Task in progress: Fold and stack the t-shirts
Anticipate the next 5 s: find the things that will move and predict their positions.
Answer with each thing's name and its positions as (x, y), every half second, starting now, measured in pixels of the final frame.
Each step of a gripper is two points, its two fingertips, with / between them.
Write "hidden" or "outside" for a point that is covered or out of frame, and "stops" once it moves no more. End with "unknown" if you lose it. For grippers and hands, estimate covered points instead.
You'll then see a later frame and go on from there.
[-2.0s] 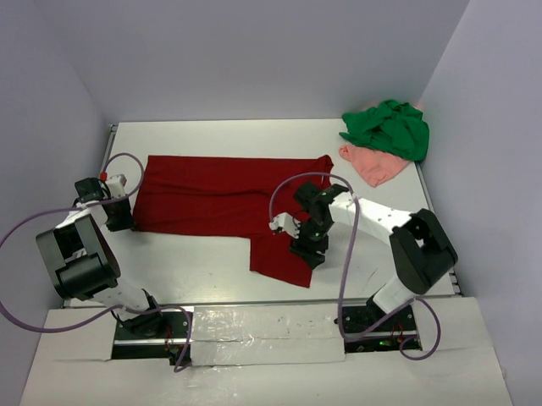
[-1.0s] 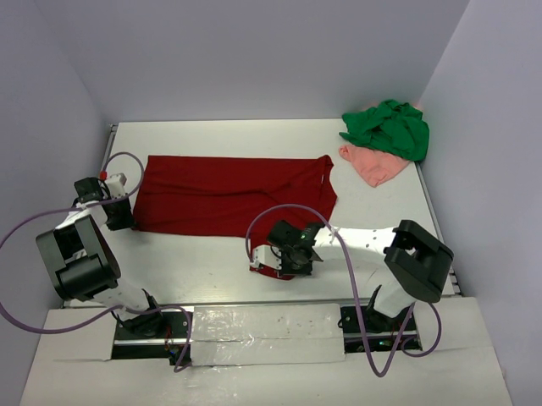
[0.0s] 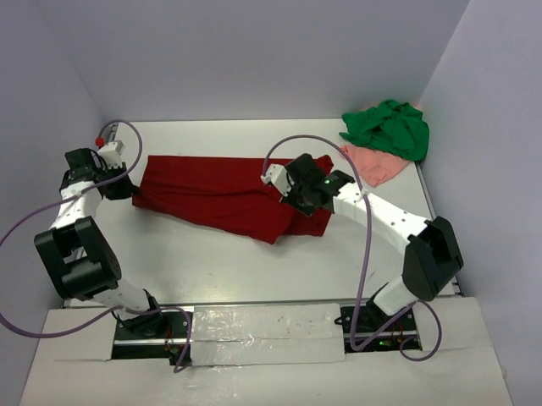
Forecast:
left gripper: (135, 194)/(138, 191) (139, 189)/(141, 187) (142, 185)/(145, 182) (142, 186)/(152, 183) (145, 181)/(157, 177) (148, 184)/(161, 181) (145, 195)/(158, 193) stops
right gripper: (306, 213)/(311, 211) (314, 189)/(319, 187) (322, 165)/(328, 163) (320, 163)/(329, 159) (319, 181)/(330, 174) (291, 181)/(304, 191) (280, 183)/(296, 193) (278, 181)/(293, 190) (275, 180)/(290, 190) (275, 182)/(290, 191) (280, 180)/(289, 184)

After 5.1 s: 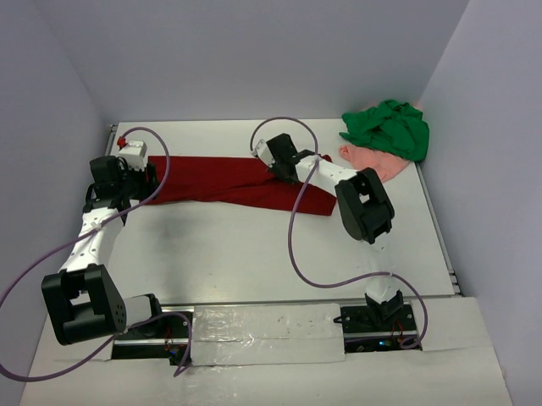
left gripper: (144, 197)/(158, 194) (145, 198)/(159, 195) (146, 201)/(160, 198) (145, 199)/(156, 196) (143, 193)/(152, 191) (146, 186)/(155, 183) (151, 184)/(157, 182) (152, 181)/(155, 179) (145, 174)/(149, 172) (145, 173)/(151, 170) (143, 165)/(153, 160)
right gripper: (281, 179)/(289, 183) (271, 173)/(277, 176) (259, 162)/(265, 166) (268, 154)/(278, 163) (284, 165)/(295, 179) (290, 165)/(302, 180) (292, 165)/(304, 179) (292, 165)/(304, 179) (291, 166)/(303, 180) stops

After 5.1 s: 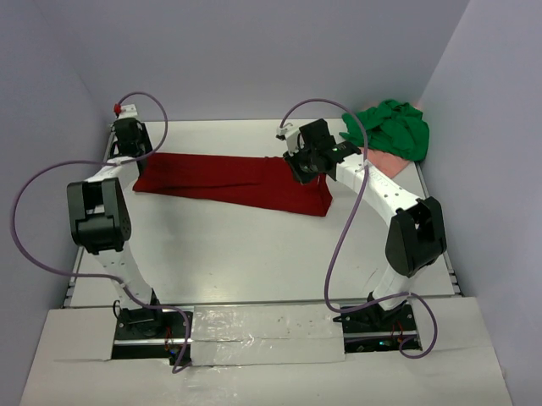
dark red t-shirt: (238, 181) (238, 181) (238, 181) (238, 181) (238, 181) (238, 181) (238, 181) (257, 193) (288, 212) (301, 218) (301, 217)
left gripper: (142, 163)/(153, 158) (142, 180)/(155, 175) (139, 194)/(153, 189) (143, 187)/(153, 184) (147, 177)/(157, 173) (150, 176)/(159, 173) (151, 175)/(160, 172) (181, 203)/(188, 202) (229, 249)/(234, 251) (291, 236)/(296, 237) (282, 197)/(290, 197)
right gripper: (290, 168)/(302, 184) (290, 169)/(302, 185) (290, 170)/(302, 186) (290, 170)/(302, 186) (290, 170)/(302, 186) (291, 172)/(303, 188) (304, 168)/(316, 184) (323, 156)/(335, 172) (341, 143)/(352, 157) (341, 147)/(352, 162) (339, 166)/(350, 179)

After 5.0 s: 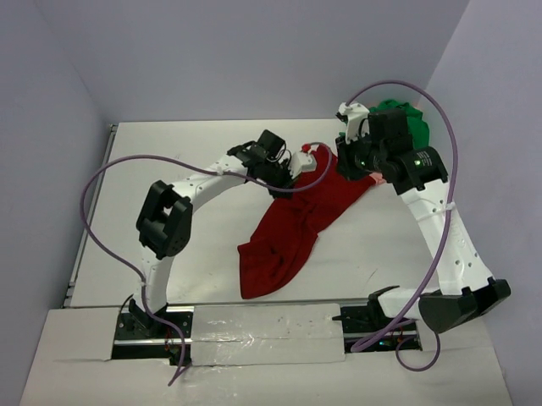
dark red t-shirt: (301, 217) (301, 217) (301, 217) (288, 219) (250, 195) stops
left gripper: (282, 197)/(290, 197) (300, 187)/(308, 186) (313, 191)/(318, 189) (299, 177)/(304, 176) (239, 143)/(244, 142) (252, 150)/(265, 148) (173, 133)/(188, 124) (139, 171)/(151, 164) (133, 186)/(142, 174) stops
right gripper: (339, 166)/(349, 179) (363, 179)/(379, 184) (383, 181)/(405, 184) (396, 182)/(419, 188) (393, 190)/(416, 195) (360, 192)/(381, 190) (297, 226)/(319, 224) (253, 243)/(272, 265) (238, 246)/(242, 293) (232, 252)/(235, 290) (233, 255)/(233, 272)

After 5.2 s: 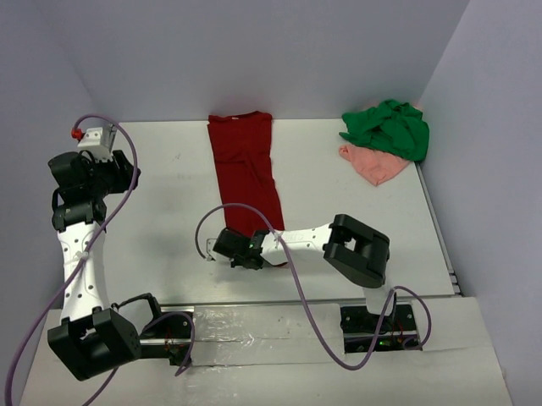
dark red t-shirt: (248, 191) (250, 206) (249, 207) (248, 197) (248, 191) (248, 188) stops
left gripper: (132, 188)/(141, 173) (136, 189)/(144, 175) (140, 192)/(148, 177) stops
right gripper: (233, 256)/(233, 266) (233, 281)/(233, 287) (228, 275)/(228, 280) (221, 241)/(221, 246) (216, 213)/(216, 218) (214, 197)/(214, 203) (218, 180)/(213, 194) (226, 196)/(220, 223) (228, 228)/(225, 257) (229, 230)/(230, 259) (229, 230)/(230, 249)

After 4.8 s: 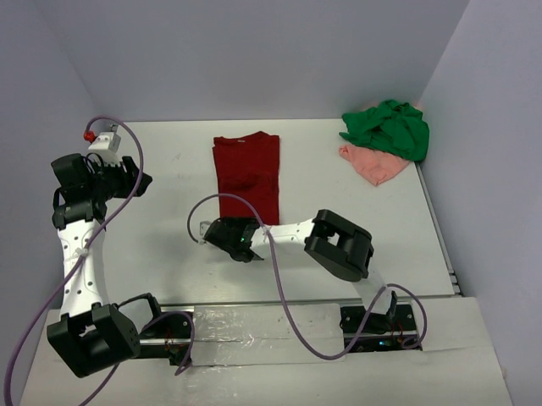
dark red t-shirt: (247, 187) (249, 185) (246, 227) (248, 223) (247, 213) (247, 211) (247, 211) (247, 211) (247, 211) (251, 207) (260, 201)
left gripper: (142, 194)/(152, 178) (142, 194)/(152, 179) (144, 196)/(154, 181) (145, 198)/(156, 183) (145, 199)/(157, 183) (146, 199)/(158, 184) (147, 199)/(158, 184) (147, 202)/(159, 186) (147, 203)/(160, 187) stops
right gripper: (229, 225)/(232, 255) (228, 234)/(229, 243) (213, 268)/(214, 274) (220, 215)/(219, 220) (227, 179)/(218, 198) (237, 159)/(225, 186) (247, 144)/(236, 173) (257, 157)/(239, 180) (247, 185)/(237, 197) (255, 200)/(250, 206) (270, 193)/(264, 200)

